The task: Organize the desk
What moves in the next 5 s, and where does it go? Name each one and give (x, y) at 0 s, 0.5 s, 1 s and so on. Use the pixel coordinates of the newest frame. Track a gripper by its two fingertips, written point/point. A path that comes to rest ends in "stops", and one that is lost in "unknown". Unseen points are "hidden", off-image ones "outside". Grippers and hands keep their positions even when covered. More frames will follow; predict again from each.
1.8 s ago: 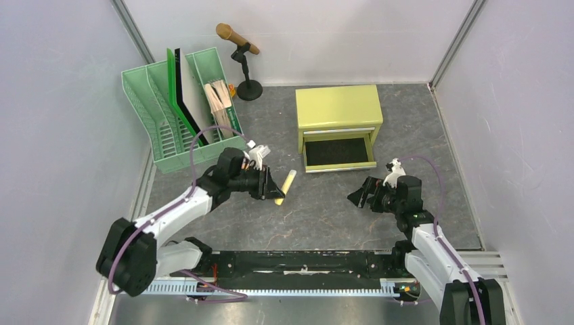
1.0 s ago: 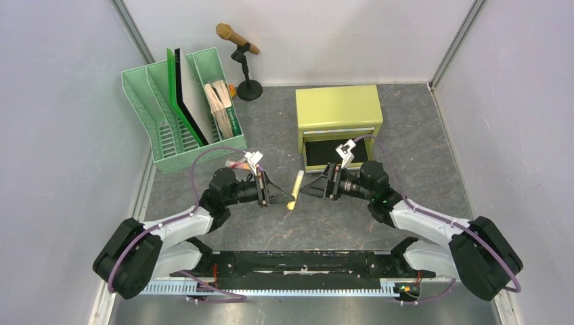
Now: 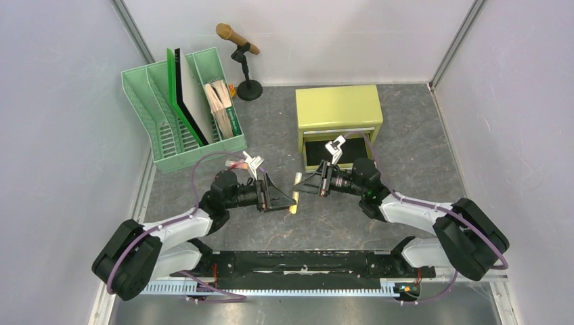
yellow highlighter: (296, 193) (305, 190) (322, 180) (334, 170) (342, 158) (348, 155) stops
robot's left gripper: (290, 205)/(296, 202) (280, 204)/(293, 201) (255, 197)/(277, 196) (218, 180)/(245, 177) (233, 183)/(258, 180) (233, 176)/(256, 173) (231, 176)/(252, 175) (232, 182)/(254, 179) (232, 188)/(255, 184) (227, 206)/(252, 202) (231, 197)/(255, 189)
robot's right gripper: (293, 188)/(294, 188) (303, 185)/(305, 185) (323, 173)/(325, 174) (335, 165)/(337, 166) (343, 151)/(345, 153) (348, 152)/(349, 155) (353, 151)/(355, 154) (354, 144)/(357, 153) (355, 143)/(358, 151) (361, 165)/(367, 171) (360, 190)/(368, 195)

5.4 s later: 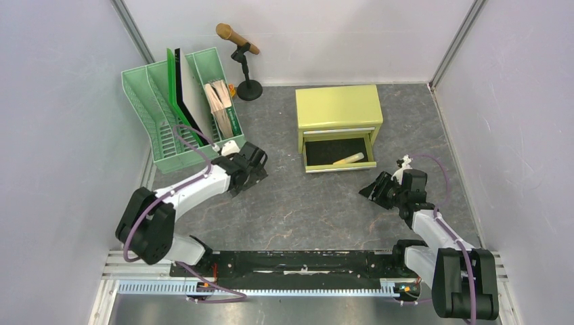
white marker with purple cap: hidden hidden hidden hidden hidden (277, 165) (287, 178) (287, 200) (286, 202) (289, 207) (289, 206)
robot's left gripper: (239, 189)/(259, 176) (249, 177)/(267, 164) (253, 170)/(265, 162) (256, 169)/(257, 168) (261, 170)/(263, 169) (279, 170)/(281, 169) (288, 185)/(289, 185) (283, 213)/(284, 213) (283, 213)/(283, 213) (286, 218)/(286, 218) (286, 218)/(286, 217)
robot's right gripper: (360, 191)/(369, 196) (360, 192)/(368, 197) (359, 193)/(366, 197) (353, 191)/(366, 197) (352, 191)/(368, 197) (353, 195)/(370, 200) (349, 192)/(364, 194) (335, 196)/(345, 194) (312, 207)/(319, 207) (291, 198)/(295, 198) (286, 202)/(292, 204)

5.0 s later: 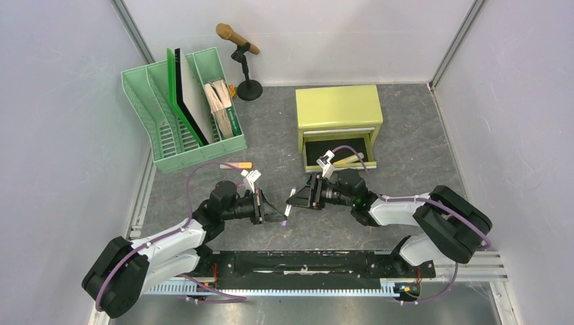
white marker with purple cap: (289, 207) (288, 206) (291, 206) (309, 194) (329, 174) (344, 154) (345, 146) (356, 155) (357, 158) stops
robot's left gripper: (286, 218)/(286, 217) (286, 217)/(286, 217) (281, 220)/(291, 216) (282, 218)/(291, 215) (281, 218)/(291, 215) (281, 218)/(290, 215) (277, 218)/(288, 215) (276, 218)/(287, 215) (275, 219)/(287, 216) (274, 220)/(287, 216) (270, 216)/(286, 214)
robot's right gripper: (287, 202)/(292, 203) (286, 202)/(286, 202) (287, 203)/(287, 203) (306, 193)/(307, 193) (332, 175)/(333, 175) (344, 151)/(344, 152) (346, 141)/(347, 143) (346, 133)/(352, 146) (353, 129)/(363, 142) (358, 119)/(375, 129) (364, 142)/(386, 147)

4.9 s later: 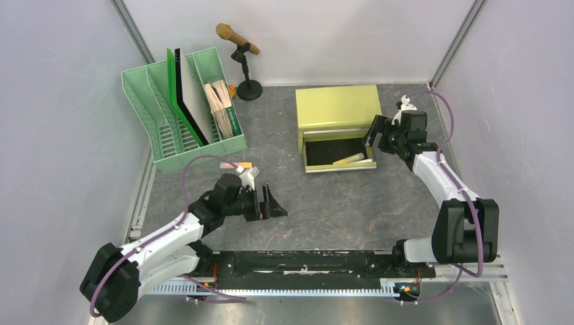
thin red pen: hidden hidden hidden hidden hidden hidden (232, 187) (232, 187) (231, 187) (236, 192) (247, 193)
robot's left gripper: (271, 216)/(286, 214) (269, 218)/(286, 216) (269, 219)/(285, 216) (266, 216)/(283, 214) (244, 187)/(268, 189) (235, 178)/(259, 187) (233, 178)/(253, 183) (242, 180)/(251, 182) (235, 177)/(251, 182) (239, 185)/(247, 187) (251, 183)/(252, 183)
robot's right gripper: (364, 139)/(386, 145) (369, 158)/(378, 159) (369, 158)/(373, 158) (368, 153)/(379, 153) (368, 161)/(393, 161) (361, 172)/(384, 174) (357, 178)/(380, 180) stops

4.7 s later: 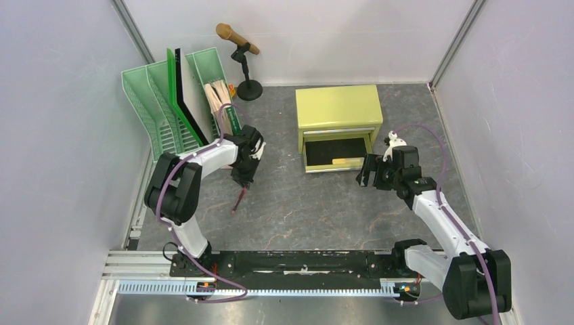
thin red pen: (240, 197) (253, 190) (269, 186) (278, 195) (279, 199) (279, 201) (283, 198) (300, 184) (325, 167) (333, 161) (339, 156)
robot's left gripper: (246, 186)/(248, 187) (258, 177)/(259, 178) (269, 172)/(270, 171) (276, 181)/(276, 180) (277, 189)/(278, 188) (276, 190)/(280, 187) (271, 196)/(282, 188) (254, 186)/(271, 185) (244, 181)/(262, 183) (243, 178)/(259, 180) (236, 181)/(253, 178)
robot's right gripper: (358, 178)/(380, 180) (353, 178)/(375, 179) (334, 179)/(353, 177) (295, 198)/(307, 194) (273, 205)/(281, 203) (276, 205)/(276, 205) (276, 204)/(277, 204) (295, 188)/(296, 188) (326, 167)/(326, 167) (332, 159)/(333, 159) (336, 154)/(337, 155)

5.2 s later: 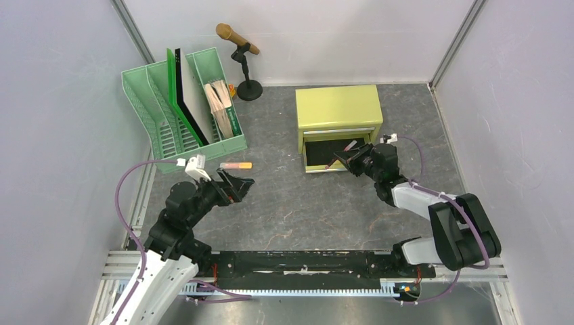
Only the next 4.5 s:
thin red pen: (341, 154) (329, 149) (334, 155) (337, 159) stops
orange highlighter: (236, 165) (236, 165) (236, 165) (236, 165) hidden (236, 165) (236, 165) (237, 168) (240, 178) (248, 184)
robot's left gripper: (235, 182)/(252, 179) (233, 185)/(251, 180) (232, 188)/(251, 183) (231, 188)/(254, 179) (233, 182)/(252, 167) (227, 182)/(239, 163) (227, 176)/(235, 161) (234, 169)/(237, 164) (235, 181)/(239, 176) (247, 185)/(250, 180)
robot's right gripper: (337, 154)/(338, 154) (338, 147)/(342, 156) (342, 148)/(346, 156) (347, 165)/(355, 171) (349, 192)/(358, 197) (349, 194)/(358, 199) (349, 198)/(359, 204) (349, 199)/(359, 204) (347, 194)/(362, 199) (344, 187)/(358, 190)

